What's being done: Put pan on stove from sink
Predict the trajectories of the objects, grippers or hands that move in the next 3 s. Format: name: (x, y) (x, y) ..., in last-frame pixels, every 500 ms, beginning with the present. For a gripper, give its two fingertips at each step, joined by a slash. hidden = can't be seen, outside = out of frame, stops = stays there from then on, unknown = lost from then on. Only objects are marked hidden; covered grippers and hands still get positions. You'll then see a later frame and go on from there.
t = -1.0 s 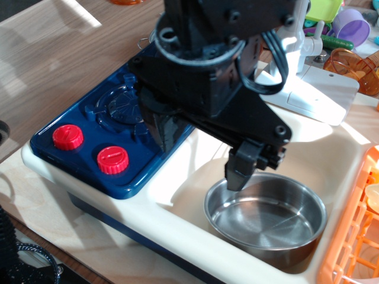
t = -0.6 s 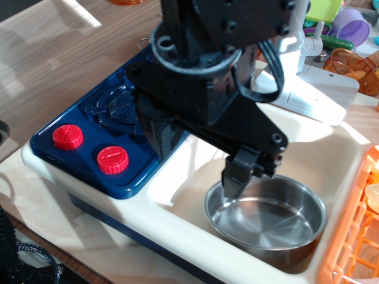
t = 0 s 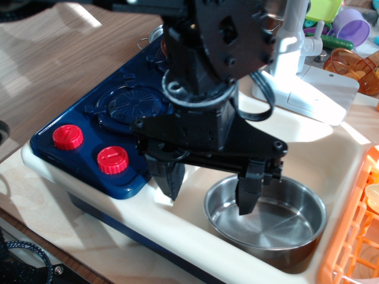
silver metal pan: (265, 220) (265, 220) (265, 220) (265, 220) (265, 217) (243, 194) (204, 163)
black robot gripper: (174, 200)/(245, 214) (170, 210)/(235, 219) (177, 216)/(239, 224) (200, 226)/(231, 232) (202, 216)/(216, 215) (179, 172)/(193, 173) (137, 131)/(153, 134)

